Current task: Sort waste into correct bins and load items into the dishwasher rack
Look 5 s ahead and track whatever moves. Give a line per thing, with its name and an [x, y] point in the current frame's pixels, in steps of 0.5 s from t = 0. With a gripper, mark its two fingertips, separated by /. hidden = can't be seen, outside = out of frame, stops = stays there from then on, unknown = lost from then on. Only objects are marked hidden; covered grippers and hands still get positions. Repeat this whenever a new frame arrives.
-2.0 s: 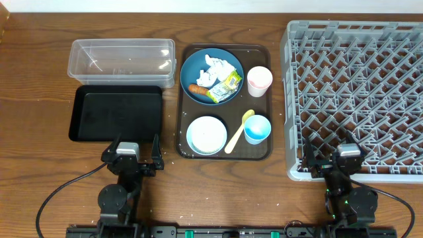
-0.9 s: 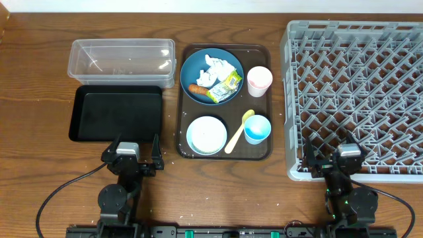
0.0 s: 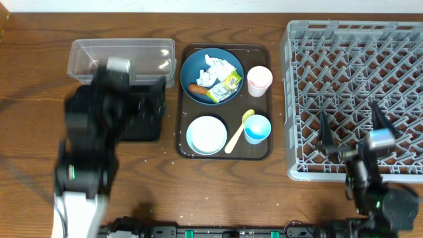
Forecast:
crumpled white napkin: [215, 71] [215, 71] [215, 71] [216, 72] [216, 73] [217, 64] [175, 61] [134, 58] [141, 63] [145, 66] [145, 66]
robot's left gripper: [130, 63]/[168, 70] [181, 27]/[212, 36] [199, 52]/[225, 61] [202, 68]/[222, 69] [216, 73]/[217, 73] [214, 53]/[215, 53] [160, 34]/[161, 34] [128, 52]/[129, 51] [124, 58]/[141, 52] [179, 40]/[202, 41] [216, 68]/[235, 73]
robot's right gripper: [321, 109]/[368, 99] [309, 76]/[349, 64] [295, 91]/[329, 79] [294, 94]/[327, 83] [295, 95]/[326, 84] stops

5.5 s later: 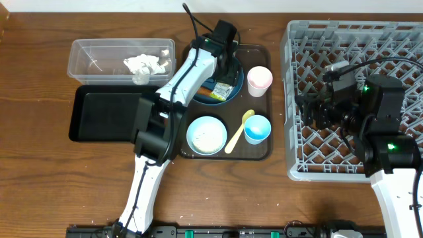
yellow-green snack wrapper: [224, 84] [219, 78] [211, 70] [170, 50] [151, 60] stops
robot's left gripper: [217, 75]/[235, 80] [225, 78]/[227, 79] [214, 69]/[215, 69] [158, 37]/[158, 37] [127, 66]/[137, 57] [131, 49]/[155, 39] [186, 62]/[212, 56] [195, 80]/[215, 68] [195, 90]/[213, 79] [197, 94]/[209, 85] [204, 84]/[208, 82]

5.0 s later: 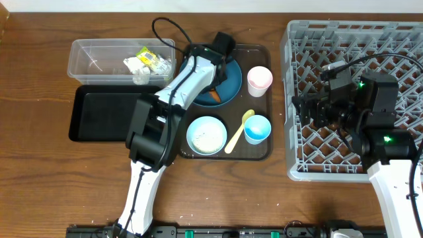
orange carrot: [211, 89] [178, 76] [108, 90] [111, 109] [114, 129] [116, 137] stops
robot's left gripper: [204, 82]/[208, 80] [184, 43]/[189, 41] [93, 97]/[95, 93] [107, 123]/[109, 119] [104, 130]/[110, 114] [108, 89]/[132, 71] [175, 93]/[206, 91] [205, 71]/[235, 74] [233, 69]/[260, 75] [238, 73]/[262, 81] [246, 80]/[261, 85]
robot's right gripper: [293, 99]/[322, 89] [292, 98]/[322, 89] [292, 98]/[322, 89] [292, 98]/[322, 89] [292, 98]/[322, 89] [289, 94]/[320, 83] [284, 96]/[313, 83] [283, 95]/[313, 82] [283, 96]/[312, 84] stops

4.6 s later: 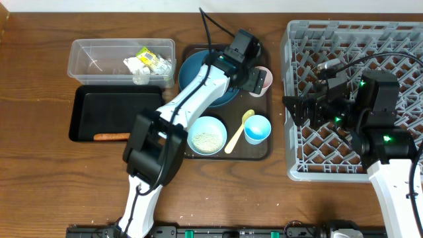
pink cup: [259, 81] [261, 83] [260, 84] [255, 81] [231, 51] [236, 49] [236, 49] [235, 52] [237, 53] stops
robot's left gripper: [238, 75]/[262, 83] [247, 80]/[261, 85] [252, 83]/[254, 84] [245, 78]/[246, 78] [218, 52]/[219, 52] [223, 52]/[223, 51] [223, 54]/[223, 53] [224, 58]/[224, 57] [224, 59]/[224, 59] [227, 60]/[227, 59] [228, 60]/[228, 59]
robot's right gripper: [283, 98]/[312, 87] [283, 99]/[312, 88] [283, 100]/[312, 88] [284, 91]/[314, 79] [275, 72]/[304, 61] [280, 40]/[298, 30] [257, 48]/[268, 39] [238, 57]/[245, 47] [234, 59]/[241, 49] [231, 64]/[236, 52] [236, 58]/[240, 48]

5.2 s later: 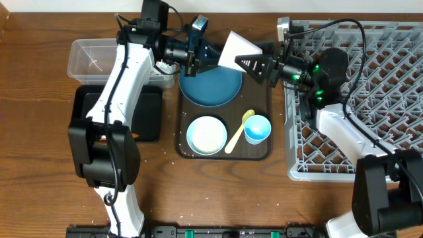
pink cup: [240, 53] [273, 48] [307, 46] [333, 47] [358, 61] [361, 100] [354, 115] [345, 120] stops
robot's left gripper: [228, 60]/[229, 59] [225, 62]/[226, 60] [206, 63]/[209, 61] [188, 68]/[192, 66] [180, 70]/[184, 68] [179, 74]/[183, 72] [178, 76]/[184, 74] [178, 77]/[184, 74] [183, 79]/[196, 77] [233, 104]/[250, 109] [242, 119]/[257, 124]
robot's right gripper: [238, 58]/[242, 48] [276, 51]/[279, 43] [305, 48]/[309, 47] [332, 49]/[342, 54] [354, 57]/[373, 64] [353, 99]/[374, 106] [348, 108]/[368, 115] [336, 111]/[363, 121] [340, 83]/[373, 96] [339, 78]/[372, 91] [339, 78]/[372, 92]

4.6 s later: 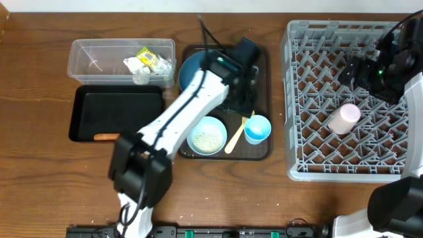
light blue cup: [257, 129] [256, 129] [251, 112] [242, 74] [243, 56] [244, 49] [242, 48] [280, 34] [328, 67] [376, 99] [405, 116]
robot's left gripper: [236, 109]/[252, 114] [242, 121]/[255, 126] [243, 127]/[243, 127] [228, 67]/[228, 67] [234, 62]/[234, 62] [235, 58]/[235, 57] [234, 58]/[235, 56] [234, 60]/[236, 55] [215, 65]/[221, 62] [204, 71]/[213, 69] [202, 72]/[211, 70]
robot's right gripper: [339, 78]/[372, 91] [339, 78]/[372, 92] [338, 79]/[371, 92] [289, 59]/[312, 59] [249, 55]/[264, 44] [245, 59]/[253, 42] [239, 59]/[244, 45] [276, 40]/[283, 31] [327, 70]/[344, 76] [382, 91]/[406, 101] [399, 113]/[419, 128]

